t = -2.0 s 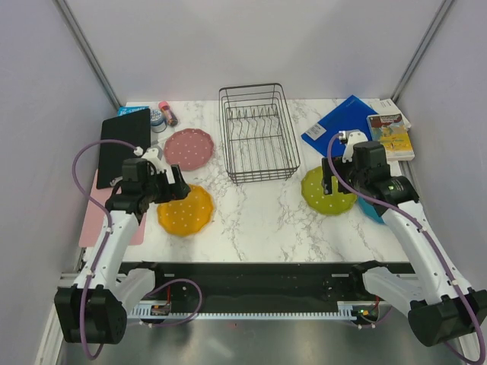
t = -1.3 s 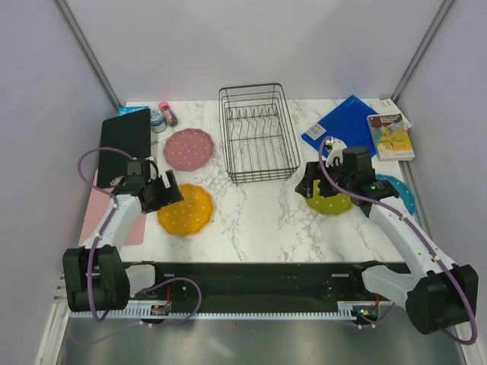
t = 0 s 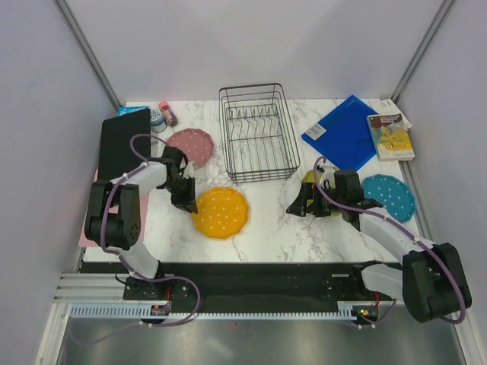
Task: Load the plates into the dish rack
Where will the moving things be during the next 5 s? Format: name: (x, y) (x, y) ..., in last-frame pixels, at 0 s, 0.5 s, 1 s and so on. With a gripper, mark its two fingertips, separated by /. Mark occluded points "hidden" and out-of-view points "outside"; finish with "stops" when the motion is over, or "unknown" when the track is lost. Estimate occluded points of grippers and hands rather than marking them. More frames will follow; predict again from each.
orange dotted plate: (220, 212) (239, 221) (250, 225) (257, 229) (242, 142) (263, 98) hidden hidden hidden hidden (277, 110)
robot's left gripper: (195, 212)/(196, 212) (215, 221)/(215, 221) (226, 227)/(226, 227) (218, 224)/(229, 221) (196, 173)/(212, 177) (189, 155)/(206, 155) (191, 157)/(208, 156) (193, 156)/(209, 155) (193, 157)/(209, 156) (189, 157)/(207, 156) (190, 161)/(190, 161)
robot's right gripper: (287, 211)/(304, 210) (268, 216)/(282, 218) (253, 218)/(265, 219) (264, 224)/(268, 223) (252, 138)/(257, 134) (270, 90)/(277, 89) (279, 78)/(286, 77) (276, 93)/(282, 91) (276, 95)/(282, 94) (272, 103)/(287, 100) (270, 102)/(298, 92)

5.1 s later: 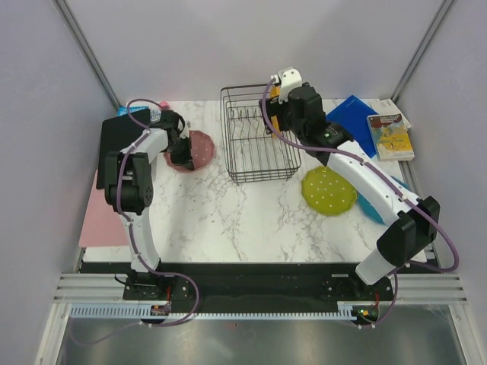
pink dotted plate: (189, 151) (196, 187) (202, 221) (204, 228) (207, 227) (214, 222) (223, 220) (232, 223) (235, 186) (237, 102) hidden
robot's left gripper: (193, 168)/(193, 168) (199, 200)/(199, 200) (215, 245)/(220, 243) (174, 214)/(192, 205) (175, 234)/(190, 224) (197, 235)/(197, 235) (203, 233)/(203, 233) (212, 239)/(212, 238) (193, 200)/(212, 193) (162, 174)/(186, 166) (156, 184)/(180, 176)
robot's right gripper: (267, 116)/(293, 106) (270, 176)/(293, 167) (282, 202)/(302, 197) (262, 224)/(278, 220) (244, 224)/(259, 224) (234, 218)/(247, 219) (232, 218)/(246, 220) (241, 225)/(244, 226) (242, 187)/(246, 185) (250, 93)/(257, 91) (261, 83)/(268, 82)

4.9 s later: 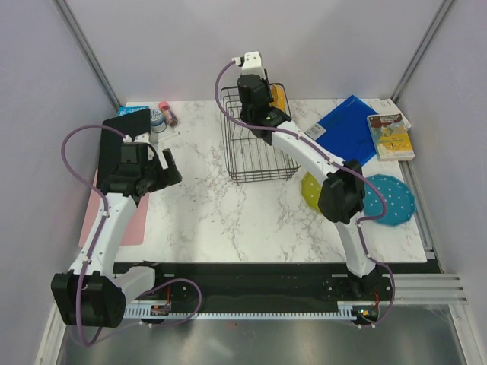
pink dotted plate: hidden (266, 95) (267, 100) (268, 106) (270, 110) stops
green dotted plate: (329, 190) (329, 190) (329, 190) (329, 190) (329, 190) (329, 190) (329, 190) (327, 191) (298, 207) (261, 226) (259, 226)
robot's left gripper: (156, 184)/(180, 176) (158, 184)/(181, 176) (157, 187)/(180, 178) (157, 188)/(179, 179) (158, 188)/(180, 178) (158, 194)/(181, 185) (172, 208)/(190, 197) (169, 206)/(186, 194) (174, 218)/(190, 204) (182, 224)/(196, 211) (208, 231)/(223, 222)
robot's right gripper: (261, 83)/(268, 82) (267, 91)/(273, 89) (268, 98)/(274, 96) (267, 104)/(273, 103) (264, 105)/(280, 102) (275, 111)/(299, 100) (323, 190)/(323, 190) (314, 200)/(314, 200) (275, 217)/(275, 217) (241, 220)/(242, 215) (287, 214)/(303, 215)

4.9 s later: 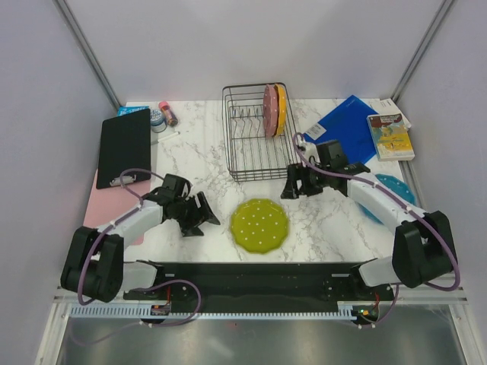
green dotted plate: (259, 226) (259, 226) (261, 214) (260, 214) (259, 184) (252, 95) (246, 85) (256, 88) (259, 96) (259, 101) hidden
robot's left gripper: (204, 233)/(219, 223) (230, 230)/(239, 225) (240, 229)/(240, 229) (242, 230)/(242, 230) (221, 207)/(234, 207) (183, 173)/(200, 173) (177, 178)/(192, 176) (179, 180)/(194, 178) (177, 183)/(191, 179) stops
robot's right gripper: (281, 197)/(297, 194) (285, 221)/(298, 227) (275, 215)/(283, 223) (269, 219)/(272, 221) (268, 199)/(271, 199) (259, 83)/(265, 81) (245, 93)/(251, 91) (262, 85)/(268, 84) (262, 99)/(267, 98) (263, 101)/(269, 100) (260, 113)/(265, 111)

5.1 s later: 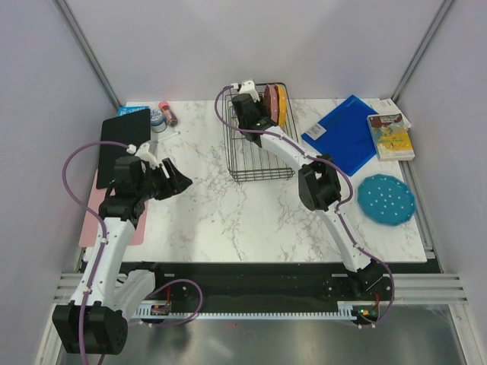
blue dotted plate: (386, 200) (386, 200) (386, 200) (386, 200) (329, 211) (258, 225) (250, 226) (250, 227) (255, 221) (251, 183) (244, 133)
robot's left gripper: (177, 185)/(191, 181) (176, 183)/(191, 178) (183, 183)/(194, 181) (184, 188)/(196, 185) (184, 195)/(198, 189) (181, 200)/(195, 192) (193, 224)/(206, 215) (213, 230)/(226, 224) (231, 227)/(231, 227) (230, 228)/(235, 226) (192, 181)/(211, 180)
robot's right gripper: (259, 112)/(267, 110) (263, 105)/(290, 94) (362, 198)/(362, 198) (366, 209)/(366, 209) (312, 215)/(312, 215) (231, 223)/(231, 223) (286, 200)/(298, 197) (279, 221)/(290, 225) (267, 216)/(274, 221) (268, 224)/(271, 225) (267, 159)/(272, 158)

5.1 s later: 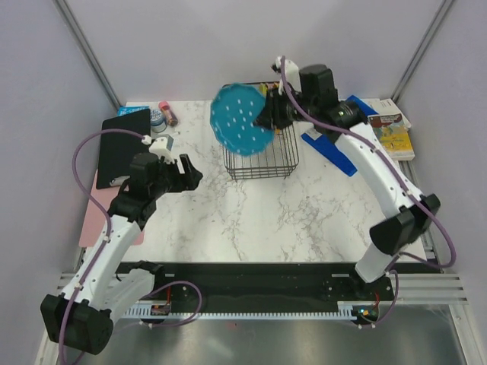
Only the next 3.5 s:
blue dotted plate: (242, 119) (231, 90) (248, 84) (249, 102) (251, 104) (253, 110) stops
robot's left gripper: (182, 175)/(201, 174) (177, 181)/(196, 179) (181, 186)/(198, 184) (179, 189)/(196, 185) (179, 190)/(195, 186) (177, 189)/(193, 184) (176, 186)/(193, 182) (163, 156)/(187, 153)
robot's right gripper: (255, 122)/(260, 120) (238, 101)/(245, 99) (253, 89)/(260, 88) (254, 104)/(260, 103) (252, 106)/(258, 105) (246, 111)/(262, 108) (240, 87)/(267, 81) (322, 117)/(351, 112)

